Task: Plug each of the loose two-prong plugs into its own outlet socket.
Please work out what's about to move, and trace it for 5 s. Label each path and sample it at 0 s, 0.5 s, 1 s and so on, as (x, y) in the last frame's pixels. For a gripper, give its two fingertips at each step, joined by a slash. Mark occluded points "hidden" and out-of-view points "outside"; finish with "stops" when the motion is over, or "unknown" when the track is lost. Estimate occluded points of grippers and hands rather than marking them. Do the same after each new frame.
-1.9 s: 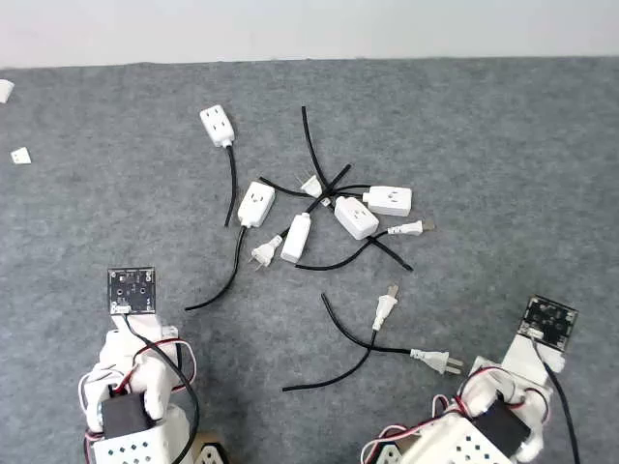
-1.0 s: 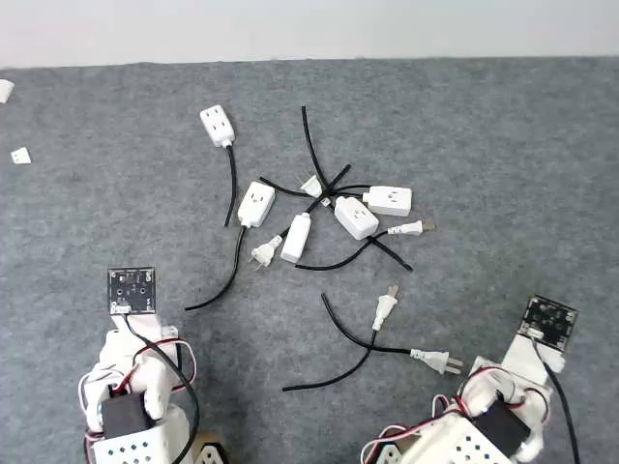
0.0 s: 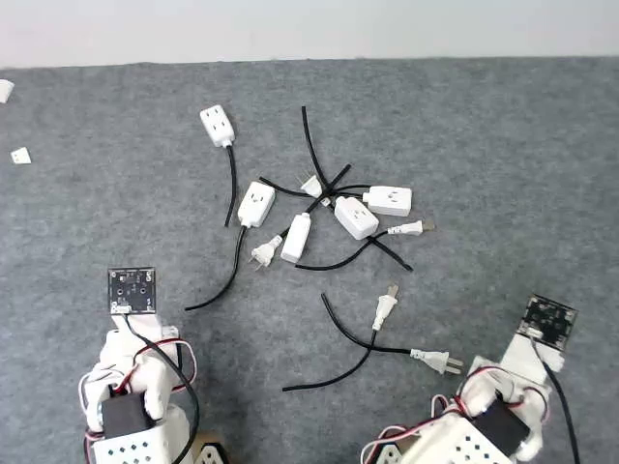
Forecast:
white three-outlet socket with black cord: (221, 138) (221, 138) (221, 138) (221, 138) (221, 138) (221, 138) (221, 138) (221, 138) (219, 150) (223, 175) (203, 172)
left gripper: (162, 340)/(172, 340) (176, 336)/(187, 337) (155, 310)/(165, 308) (152, 265)/(167, 261) (154, 216)/(176, 210) (168, 168)/(201, 158) (187, 153)/(226, 138) (198, 148)/(235, 135) (203, 145)/(229, 137) (210, 168)/(235, 162) (192, 165)/(217, 160)
right gripper: (492, 375)/(483, 370) (453, 356)/(441, 355) (456, 356)/(443, 355) (459, 346)/(441, 344) (462, 333)/(438, 331) (465, 325)/(437, 322) stops

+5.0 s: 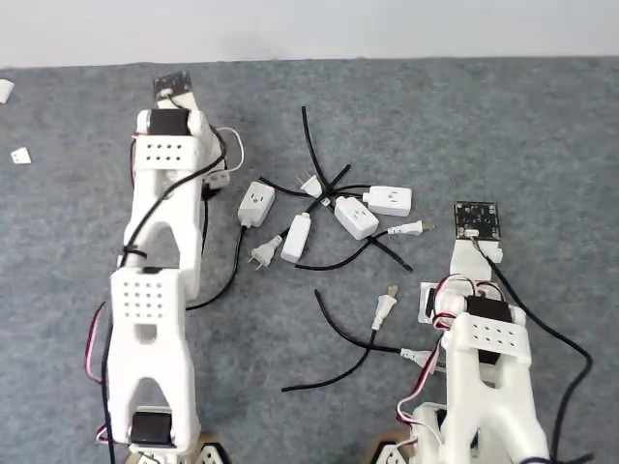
white three-outlet socket with black cord: (203, 172) (208, 261) (224, 263) (224, 262) (224, 261) (224, 261) (222, 262) (234, 284) (249, 311) (253, 315) (253, 314)
left gripper: (192, 165)/(217, 160) (195, 253)/(221, 251) (212, 276)/(240, 283) (197, 274)/(235, 276) (193, 266)/(237, 267) (198, 260)/(241, 263) (208, 256)/(238, 260) (223, 276)/(250, 281) (239, 303)/(267, 308) (229, 303)/(265, 301) (213, 296)/(260, 286)

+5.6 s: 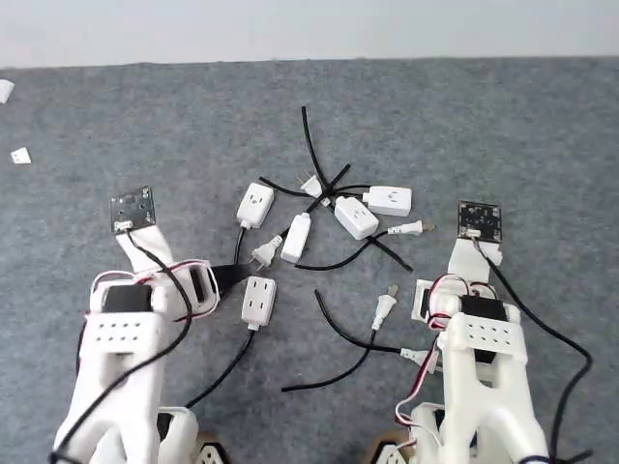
white two-prong plug with black cord: (407, 355) (407, 355) (407, 355) (414, 348) (420, 340) (496, 314) (539, 307) (536, 315) (536, 315) (536, 315) (542, 316)
left gripper: (193, 287)/(253, 268) (187, 285)/(248, 265) (181, 283)/(242, 263) (179, 282)/(239, 261) stops
right gripper: (458, 326)/(429, 321) (442, 337)/(420, 345) (427, 348)/(410, 369) (433, 344)/(420, 362) (439, 340)/(429, 354) (512, 320)/(501, 328) (553, 317)/(540, 322) (555, 326)/(534, 327) (547, 329)/(522, 325) (549, 336)/(524, 333) (553, 335)/(530, 332)

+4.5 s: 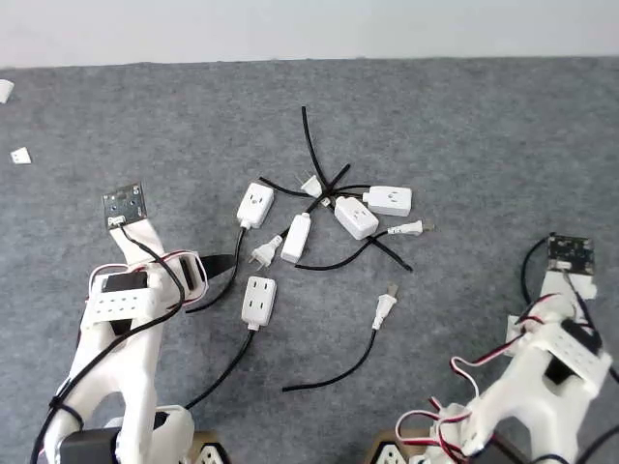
white two-prong plug with black cord: (536, 315) (542, 316) (548, 318) hidden hidden (549, 320) (545, 320) (484, 292) (356, 279) (309, 275) (273, 274)
left gripper: (176, 281)/(236, 259) (176, 281)/(236, 259) (176, 281)/(236, 259) (176, 281)/(236, 259) (176, 281)/(236, 259) (176, 281)/(236, 259) (176, 281)/(236, 259) (188, 279)/(218, 274) (191, 294)/(207, 300) (211, 304)/(224, 313) (219, 304)/(232, 314)
right gripper: (549, 336)/(524, 333) (553, 335)/(530, 332) (556, 334)/(537, 332) (556, 334)/(539, 333) (555, 333)/(541, 333) (553, 333)/(539, 334) (552, 333)/(538, 334) (493, 304)/(478, 308) (368, 290)/(354, 298) (323, 287)/(309, 297) (291, 287)/(280, 299)

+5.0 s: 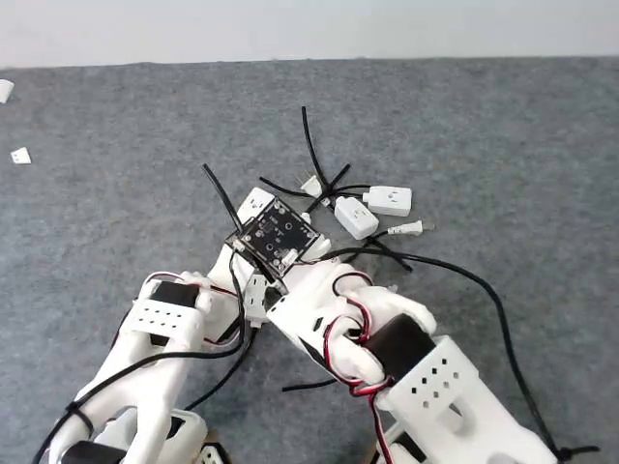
white three-outlet socket with black cord: (253, 310) (253, 310) (254, 310) (254, 309) (254, 309) (255, 310) (256, 310) (257, 313) (260, 324) (261, 332) (264, 327)
white two-prong plug with black cord: (273, 274) (274, 281) (279, 276) (279, 274) (276, 276) (273, 277) (270, 278) (267, 282) (262, 293) (263, 302) (258, 290)
left gripper: (219, 304)/(232, 314) (224, 316)/(237, 325) (191, 279)/(202, 281) (174, 258)/(185, 257) (174, 258)/(185, 257) (174, 258)/(184, 257) (173, 258)/(184, 257) (172, 258)/(183, 257) (166, 255)/(176, 254) (115, 252)/(127, 246) (88, 253)/(99, 247)
right gripper: (291, 287)/(280, 299) (288, 288)/(276, 299) (285, 289)/(272, 297) (281, 289)/(266, 296) (278, 291)/(263, 297) (275, 292)/(261, 299) (273, 293)/(260, 300) (271, 296)/(258, 304) (268, 307)/(256, 317) (267, 315)/(255, 325) (266, 307)/(254, 317)

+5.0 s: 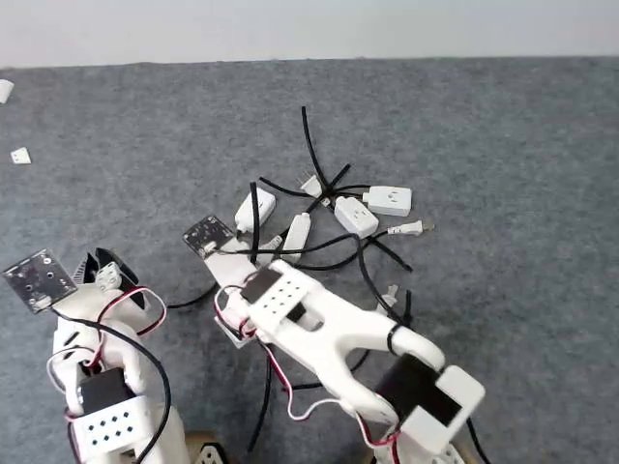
white three-outlet socket with black cord: (264, 327) (287, 315) hidden hidden hidden hidden hidden hidden hidden hidden hidden
white two-prong plug with black cord: (258, 290) (281, 276) hidden hidden hidden hidden hidden hidden hidden hidden hidden
white outlet socket with black cord: (301, 229) (301, 229) (301, 229) (301, 229) (301, 229) (301, 229) (301, 229) (301, 229) (313, 228) (330, 224) (330, 224)
left gripper: (88, 253)/(99, 247) (89, 251)/(100, 246) (135, 264)/(146, 261) (172, 274)/(184, 273) (174, 273)/(185, 273) (182, 273)/(193, 274) (236, 265)/(248, 268) (257, 246)/(270, 248) (286, 242)/(298, 245) (334, 253)/(346, 257) (334, 250)/(346, 254)
right gripper: (266, 307)/(254, 317) (288, 294)/(277, 304) outside outside outside outside (580, 334)/(561, 327) (515, 358)/(496, 349) (512, 355)/(493, 346) stops

